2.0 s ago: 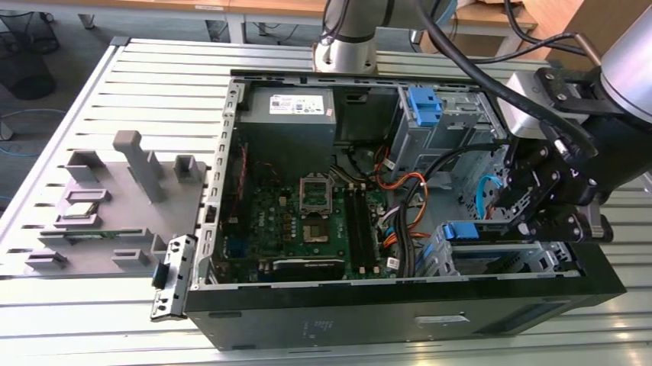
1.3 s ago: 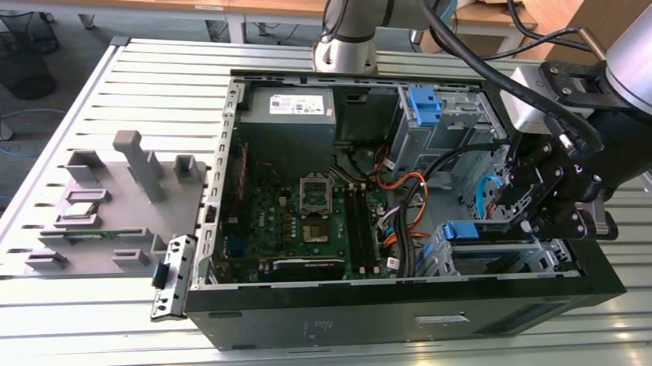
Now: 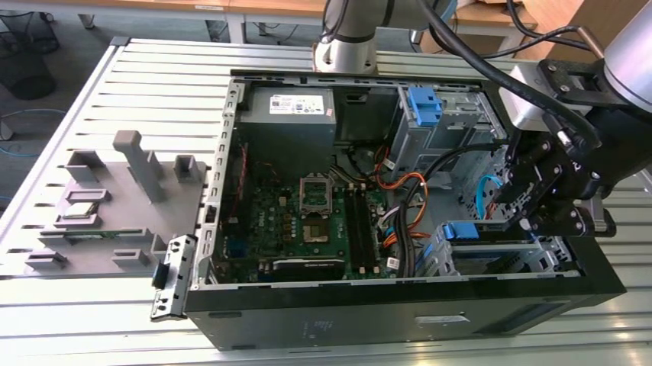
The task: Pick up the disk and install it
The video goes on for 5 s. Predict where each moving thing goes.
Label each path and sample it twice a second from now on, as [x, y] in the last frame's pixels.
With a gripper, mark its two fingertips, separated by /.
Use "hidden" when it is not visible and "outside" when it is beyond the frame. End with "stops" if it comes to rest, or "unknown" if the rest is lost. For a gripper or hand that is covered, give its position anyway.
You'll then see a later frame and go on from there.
gripper: [505, 200]/[515, 227] [505, 200]/[514, 226] [505, 199]/[515, 226] [507, 198]/[516, 224] [508, 196]/[518, 222] [508, 195]/[518, 222] [508, 193]/[517, 220] [507, 192]/[516, 218] [507, 190]/[516, 216] [509, 189]/[518, 215] [514, 187]/[523, 213]

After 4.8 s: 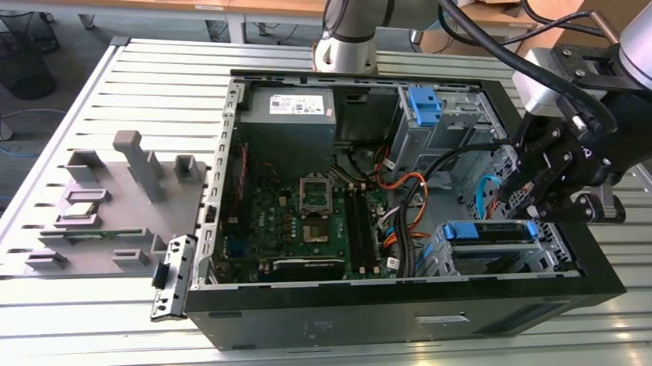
gripper: [512, 188]/[521, 214] [517, 186]/[526, 212] [522, 187]/[531, 213] [522, 189]/[532, 215] [522, 189]/[532, 215] [522, 189]/[532, 215] [521, 188]/[531, 214] [520, 184]/[529, 209] [520, 183]/[530, 208] stops

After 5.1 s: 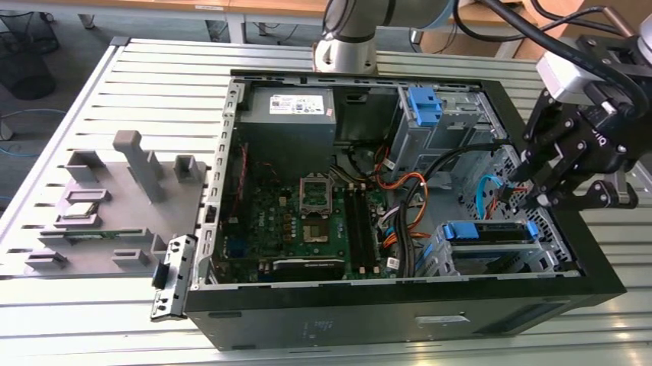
gripper: [520, 178]/[529, 203] [517, 175]/[527, 200] [514, 176]/[524, 200] [513, 180]/[523, 204] [510, 181]/[520, 204] [510, 181]/[520, 204] [510, 181]/[520, 204] [513, 188]/[517, 197] stops

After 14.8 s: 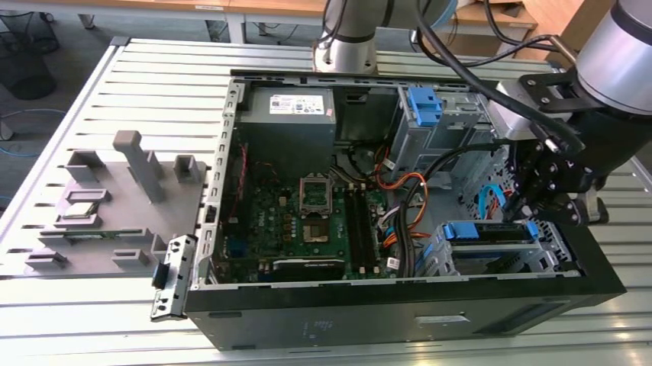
gripper: [516, 210]/[518, 214] [518, 210]/[521, 215] [517, 210]/[519, 214] [512, 210]/[515, 215] [508, 211]/[510, 215] [506, 212]/[508, 216] stops

